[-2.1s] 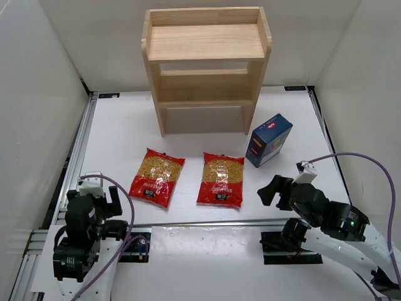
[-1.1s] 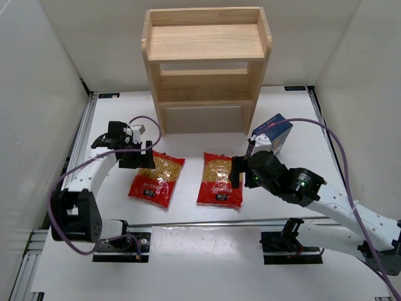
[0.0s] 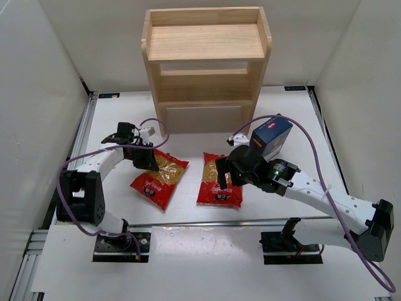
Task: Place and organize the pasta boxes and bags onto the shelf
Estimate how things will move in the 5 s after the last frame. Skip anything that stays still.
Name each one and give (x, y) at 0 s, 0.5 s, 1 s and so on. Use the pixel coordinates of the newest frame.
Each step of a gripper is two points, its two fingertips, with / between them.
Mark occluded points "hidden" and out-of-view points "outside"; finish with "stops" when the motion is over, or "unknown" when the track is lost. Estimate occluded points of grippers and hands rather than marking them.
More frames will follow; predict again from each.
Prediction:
red pasta bag: (160, 178) (166, 169) (176, 132) (190, 63) (183, 15) (178, 21) (178, 24) (178, 24) (177, 25) (174, 27) (174, 27)
robot's left gripper: (156, 169)/(159, 169) (165, 166)/(167, 167) (172, 133)/(174, 134) (179, 42)/(182, 44) outside (167, 2)/(170, 2) (155, 5)/(178, 7) (155, 0)/(182, 7) (171, 31)/(187, 36) (172, 39)/(192, 47) (161, 50)/(185, 59)
robot's right gripper: (219, 179)/(240, 173) (218, 176)/(240, 170) (224, 167)/(247, 165) (228, 166)/(251, 166) (230, 169)/(253, 168) (233, 170)/(256, 170) (231, 173)/(254, 172) (225, 170)/(248, 169) (220, 173)/(243, 172) (212, 178)/(232, 176) (218, 176)/(218, 176)

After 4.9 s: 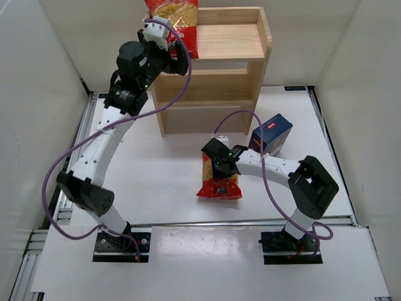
red pasta bag: (220, 176) (221, 181) (229, 174) (230, 129) (234, 59) (239, 33) (239, 27) (238, 28) (238, 31) stops
robot's left gripper: (168, 44)/(191, 52) (139, 65)/(165, 75) (127, 98)/(152, 103) (118, 126)/(142, 128) (119, 136)/(142, 139) (119, 146)/(141, 148) (119, 153)/(141, 154) (119, 154)/(140, 156) (118, 148)/(140, 150) (115, 148)/(137, 150) (117, 155)/(139, 157)
robot's right gripper: (216, 177)/(221, 176) (219, 181)/(221, 180) (229, 174)/(231, 173) (233, 127)/(235, 126) (242, 38)/(245, 37) outside outside (221, 2)/outside (260, 2)/(294, 7) (273, 108)/(294, 122) (266, 116)/(284, 130)

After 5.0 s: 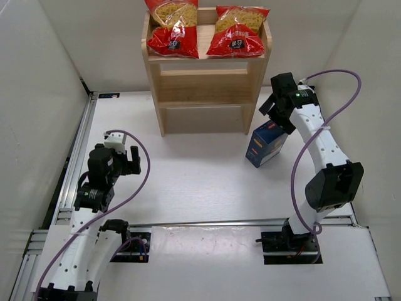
red pasta bag: (237, 32) (237, 32) (237, 32) (237, 32) (237, 32) (237, 32) (237, 32) (237, 32) (236, 29) (235, 24) (235, 24)
blue Barilla pasta box: (269, 140) (269, 140) (269, 140) (268, 142) (267, 144) (256, 143) (226, 122) (195, 101) (187, 87) (186, 76) (185, 77)
robot's left gripper: (117, 156)/(139, 157) (117, 159)/(139, 161) (119, 162)/(141, 164) (119, 165)/(141, 167) (119, 165)/(141, 167) (119, 166)/(141, 168) (117, 165)/(139, 166) (109, 165)/(132, 165) (107, 167)/(130, 166) stops
robot's right gripper: (266, 116)/(284, 130) (269, 121)/(287, 136) (267, 124)/(285, 138) (261, 123)/(278, 138) (264, 133)/(272, 141) (262, 148)/(272, 154) (227, 139)/(236, 143) (203, 102)/(208, 105) (198, 86)/(202, 91) (196, 75)/(199, 81) (195, 66)/(200, 79)

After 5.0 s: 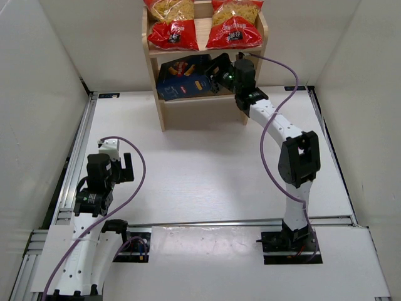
blue Barilla pasta box: (185, 77) (186, 80) (188, 84) (188, 85) (188, 85) (189, 79) (189, 77) stops
robot's left gripper: (106, 168)/(129, 167) (106, 168)/(129, 168) (109, 170)/(131, 169) (110, 171)/(132, 171) (111, 173)/(133, 173) (110, 175)/(132, 175) (108, 176)/(130, 175) (105, 179)/(128, 177) (104, 181)/(127, 179) (104, 180)/(126, 178) (101, 179)/(124, 177)
robot's right gripper: (195, 67)/(200, 79) (195, 75)/(207, 92) (204, 82)/(224, 90) (195, 88)/(219, 90) (204, 109)/(204, 109) (203, 94)/(203, 94) (190, 105)/(190, 105) (175, 94)/(175, 94) (173, 110)/(174, 110) (259, 149)/(282, 154) (292, 155)/(315, 167)

